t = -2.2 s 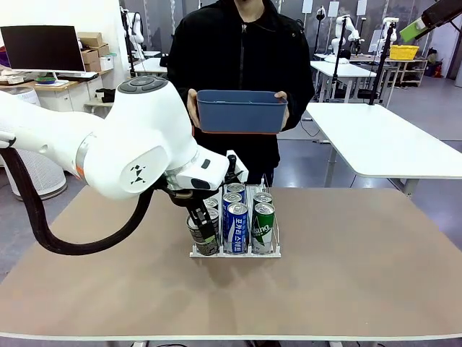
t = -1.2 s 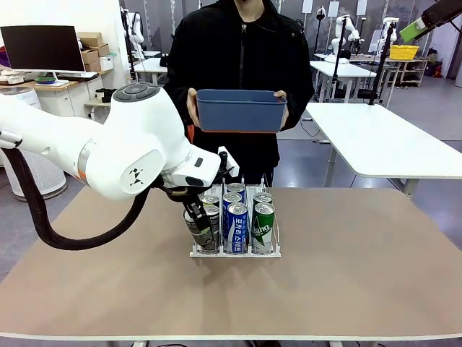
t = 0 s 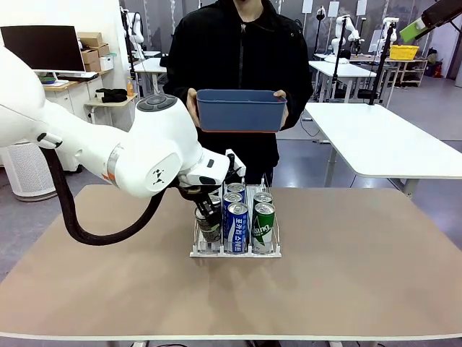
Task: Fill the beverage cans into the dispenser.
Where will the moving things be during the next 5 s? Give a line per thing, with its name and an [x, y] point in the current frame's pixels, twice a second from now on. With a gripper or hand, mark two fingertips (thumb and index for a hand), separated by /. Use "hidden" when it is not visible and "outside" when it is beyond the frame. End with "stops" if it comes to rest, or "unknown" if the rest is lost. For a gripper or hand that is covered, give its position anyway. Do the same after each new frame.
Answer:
robot's left gripper: [214, 227]/[206, 213] [214, 233]/[206, 220] [214, 235]/[206, 222] [213, 234]/[206, 221] [214, 234]/[206, 220] [213, 230]/[201, 210] [218, 216]/[204, 193] [217, 217]/[204, 194] [217, 214]/[204, 191] [188, 166]/[177, 147] [151, 111]/[145, 96]

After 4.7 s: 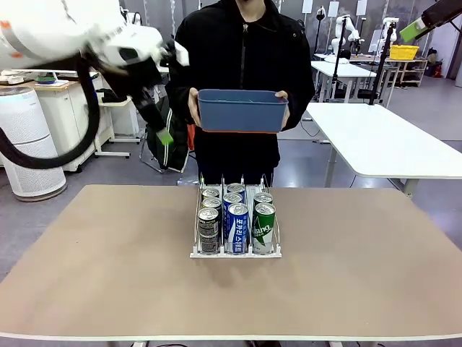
green and white cider can: hidden hidden hidden hidden [234, 109] [235, 107] [236, 104] [249, 98] [280, 88] [311, 78] [321, 78]
blue plastic bin: [242, 111] [243, 111] [243, 111] [242, 111] [241, 111] [242, 112] [244, 113] [239, 115] [224, 117] [209, 118] [209, 119]
hand on the left: [197, 92]/[200, 119] [198, 93]/[201, 120] [198, 93]/[201, 120] [201, 92]/[200, 120] [205, 91]/[199, 119] [208, 91]/[200, 119] [209, 93]/[202, 120] [205, 95]/[197, 120] [191, 96]/[181, 120] [178, 97]/[166, 121] [178, 98]/[165, 121]
hand on the right: [276, 95]/[284, 119] [276, 95]/[285, 120] [276, 95]/[285, 120] [276, 95]/[284, 120] [275, 95]/[284, 120] [266, 94]/[272, 116] [250, 93]/[253, 109] [249, 90]/[255, 101] [271, 85]/[287, 93] [293, 80]/[320, 84] [301, 80]/[330, 85]
robot's left gripper: [168, 144]/[158, 126] [144, 89]/[140, 76] [135, 64]/[130, 50] stops

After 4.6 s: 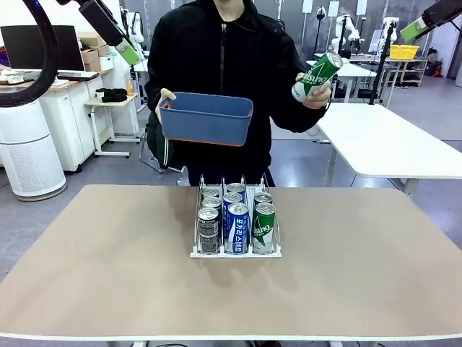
green and white cider can: [317, 76] [322, 79] [326, 81] [330, 84] stops
blue plastic bin: [206, 119] [209, 119] [213, 120] [216, 120] [218, 120] [217, 121] [218, 121] [220, 120] stops
hand on the left: [175, 98]/[162, 121] [179, 98]/[165, 121] [183, 99]/[168, 121] [186, 99]/[170, 121] [188, 98]/[172, 121] [188, 98]/[173, 121] stops
hand on the right: [297, 79]/[326, 82] [302, 81]/[331, 86] [306, 83]/[335, 89] [309, 84]/[339, 92] [311, 85]/[341, 94] [311, 86]/[341, 94] [312, 86]/[343, 93] [313, 84]/[344, 93] [314, 84]/[344, 93] [313, 84]/[343, 93] [310, 85]/[342, 93]
robot's right gripper: [414, 36]/[403, 37] [414, 36]/[403, 37] [414, 36]/[403, 37] [413, 37]/[402, 38] [392, 47]/[383, 51] [368, 55]/[357, 60] [354, 66]/[344, 71] [348, 76]/[338, 79] [346, 80]/[337, 83] stops

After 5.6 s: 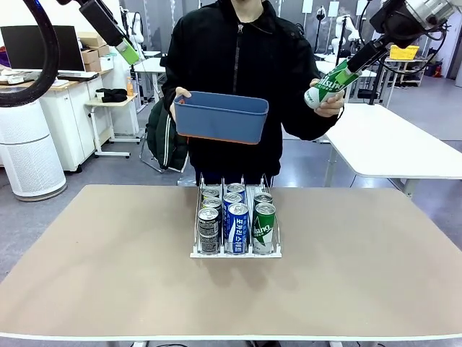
green and white cider can: [332, 85] [332, 85] [332, 85] [332, 85] [332, 86] [333, 87] [334, 89] [335, 98] [336, 135] [338, 172] [339, 185]
blue plastic bin: [221, 117] [221, 118] [221, 117] [220, 117] [218, 115] [222, 115] [225, 114] [229, 114] [230, 114] stops
hand on the left: [191, 95]/[175, 119] [191, 96]/[176, 120] [191, 95]/[176, 119] [189, 95]/[174, 119] [186, 94]/[173, 119] [190, 94]/[177, 120] [193, 95]/[181, 121] [196, 95]/[184, 122] [197, 95]/[186, 122] stops
hand on the right: [311, 85]/[342, 93] [311, 85]/[342, 93] [311, 85]/[342, 93] [311, 81]/[344, 95] [307, 69]/[348, 109] [295, 79]/[320, 117] [282, 89]/[293, 125] [272, 98]/[271, 131] [273, 98]/[273, 130] stops
robot's right gripper: [345, 79]/[338, 81] [345, 79]/[338, 81] [345, 79]/[338, 81] [345, 80]/[338, 82] [345, 81]/[338, 83] [345, 81]/[338, 83] [345, 81]/[338, 83] [350, 89]/[342, 89] [359, 126]/[348, 130] [355, 169]/[344, 174] [352, 174]/[342, 180]

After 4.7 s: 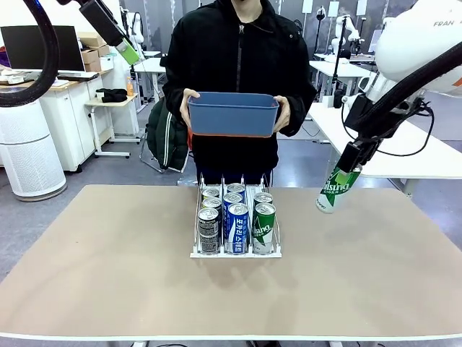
green and white cider can: [339, 187] [340, 184] [327, 196] [314, 208] [301, 220] [288, 223] [276, 225] [270, 227] stops
green and white cider can: [263, 228] [263, 228] [263, 228] [263, 228] [263, 228] [263, 228] [264, 228] [265, 225] [265, 222] [264, 218] [263, 214]
green and white cider can: [262, 217] [262, 217] [262, 217] [262, 217] [262, 217] [262, 217] [262, 216] [262, 214] [261, 212] [260, 209] [259, 204]
robot's right gripper: [351, 176]/[341, 182] [353, 173]/[342, 179] [345, 182]/[335, 189] [328, 205]/[322, 213] [311, 215]/[309, 220] [303, 214]/[297, 227] [288, 213]/[281, 225] [280, 214]/[272, 226] [282, 216]/[274, 229] [280, 211]/[272, 223] [274, 210]/[266, 223]

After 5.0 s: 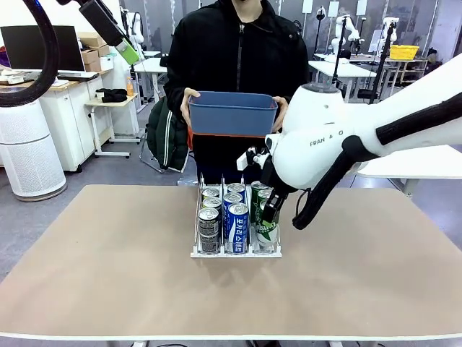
robot's right gripper: [274, 210]/[266, 223] [276, 216]/[267, 229] [286, 203]/[273, 222] [293, 181]/[277, 196] [293, 178]/[277, 193] [294, 170]/[279, 185] [324, 95]/[312, 105] [347, 49]/[337, 50] [370, 14]/[360, 14] [370, 14]/[360, 13] [372, 11]/[362, 10]

